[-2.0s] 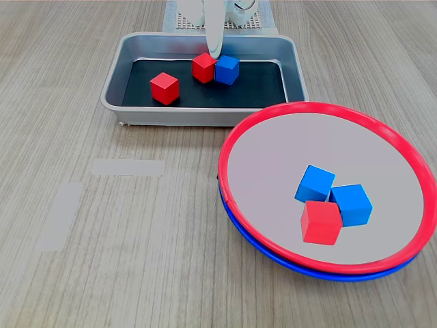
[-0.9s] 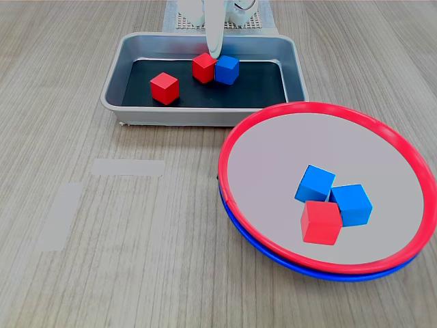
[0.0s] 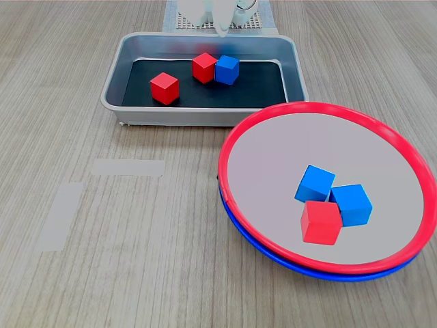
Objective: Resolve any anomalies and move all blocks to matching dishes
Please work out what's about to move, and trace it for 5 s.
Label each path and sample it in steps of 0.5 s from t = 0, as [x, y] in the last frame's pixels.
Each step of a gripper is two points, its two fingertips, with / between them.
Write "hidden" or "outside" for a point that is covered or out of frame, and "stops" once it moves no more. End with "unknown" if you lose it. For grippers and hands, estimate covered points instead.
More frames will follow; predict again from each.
red-rimmed dish: [328, 187] [328, 187] [331, 186] [336, 184] [340, 173] [342, 151] [344, 128] [250, 113] [121, 166] [80, 192] [97, 199]
red cube: [321, 222] [321, 222] [323, 221] [327, 219] [332, 210] [338, 191] [344, 172] [244, 159] [114, 205] [74, 227] [93, 233]
blue cube: [315, 185] [315, 185] [317, 183] [321, 180] [326, 171] [330, 153] [335, 136] [250, 126] [135, 172] [99, 195] [116, 201]
blue cube: [350, 205] [350, 205] [353, 204] [357, 202] [363, 193] [373, 174] [382, 155] [290, 148] [158, 199] [116, 223] [134, 228]
white robot gripper: [222, 36]/[224, 29] [252, 85]/[266, 86] [270, 111]/[285, 115] [285, 123]/[301, 130] [292, 121]/[307, 129] [286, 99]/[298, 105] [280, 77]/[288, 81] [213, 57]/[213, 57] [126, 110]/[120, 113] [99, 137]/[92, 141] [111, 147]/[106, 151]

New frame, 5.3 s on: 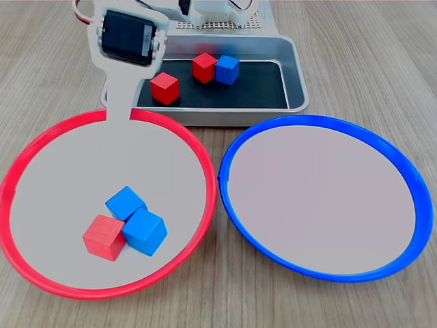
red-rimmed dish: [107, 204] [107, 200] [111, 175] [110, 181] [110, 187] [109, 192] [109, 189] stops
red cube: [104, 237] [104, 234] [109, 208] [112, 213] [115, 217] stops
blue cube: [126, 205] [127, 204] [129, 180] [128, 183] [128, 186] [127, 189] stops
blue cube: [145, 232] [145, 228] [146, 204] [149, 205] [151, 206] stops
red cube: [165, 88] [165, 88] [165, 88] [165, 88] [165, 88] [165, 88] [165, 88] [166, 85] [169, 78] [172, 71] [148, 117]
white robot gripper: [119, 153]/[115, 157] [116, 143]/[112, 147] [123, 113]/[120, 115] [120, 127]/[117, 131] [118, 141]/[115, 148] [116, 147]/[115, 156] [116, 121]/[124, 132] [123, 99]/[138, 112] [141, 85]/[155, 99] [159, 71]/[173, 86] [143, 116]/[153, 131]

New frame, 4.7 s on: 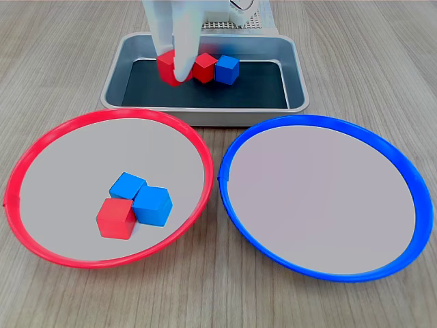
blue cube: [152, 206] [152, 206] [152, 206] [151, 207] [150, 200] [190, 155] [312, 181] [343, 216] stops
red cube: [173, 68] [131, 150] [117, 168] stops
white robot gripper: [166, 65]/[180, 81] [128, 150]/[135, 165] [130, 145]/[140, 169] [153, 183]/[145, 209] [152, 191]/[139, 207] [184, 147]/[181, 156] [289, 150]/[316, 169] [262, 99]/[311, 120] [210, 44]/[251, 61] [212, 50]/[250, 68] [214, 56]/[250, 75]

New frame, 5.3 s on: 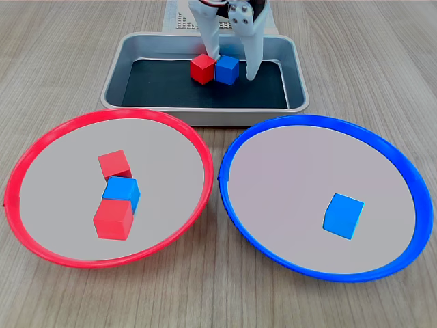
blue cube: [121, 195] [121, 195] [121, 195] [121, 195] [121, 195] [121, 195] [121, 195] [121, 195] [121, 195] [132, 194] [139, 193]
red cube: [203, 69] [201, 70] [201, 70] [201, 70] [201, 70] [201, 70] [199, 63] [149, 101] [76, 153] [79, 183] [100, 196]
blue cube: [227, 70] [236, 65] [285, 126] [306, 179] [314, 200] stops
white robot gripper: [215, 59]/[250, 79] [227, 59]/[250, 77] [277, 124]/[308, 140] [277, 116]/[318, 129] [219, 77]/[255, 91] [181, 62]/[212, 76] [186, 60]/[208, 77] [142, 97]/[154, 119] [71, 150]/[76, 173] [56, 160]/[77, 178] [101, 167]/[142, 184]

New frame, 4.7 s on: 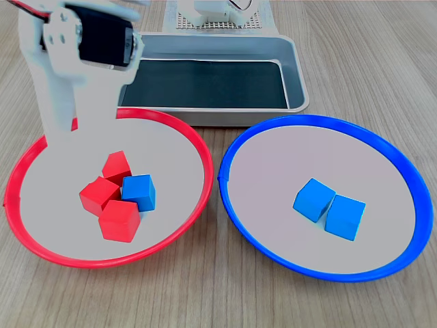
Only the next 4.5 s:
blue cube: [139, 193] [139, 193] [139, 193] [134, 194] [132, 160] [252, 147] [320, 186] stops
red cube: [115, 169] [113, 169] [106, 161] [104, 156] [122, 179] [126, 185] stops
blue cube: [314, 200] [314, 200] [314, 200] [314, 200] [314, 200] [314, 200] [300, 208] stops
white robot gripper: [61, 159]/[96, 175] [127, 172]/[173, 189] [114, 176]/[167, 193] [112, 188]/[158, 202] [121, 158]/[155, 183] [238, 145]/[275, 164] [276, 161]/[337, 172] [225, 33]/[228, 31] [209, 55]/[207, 48] [216, 57]/[214, 51]

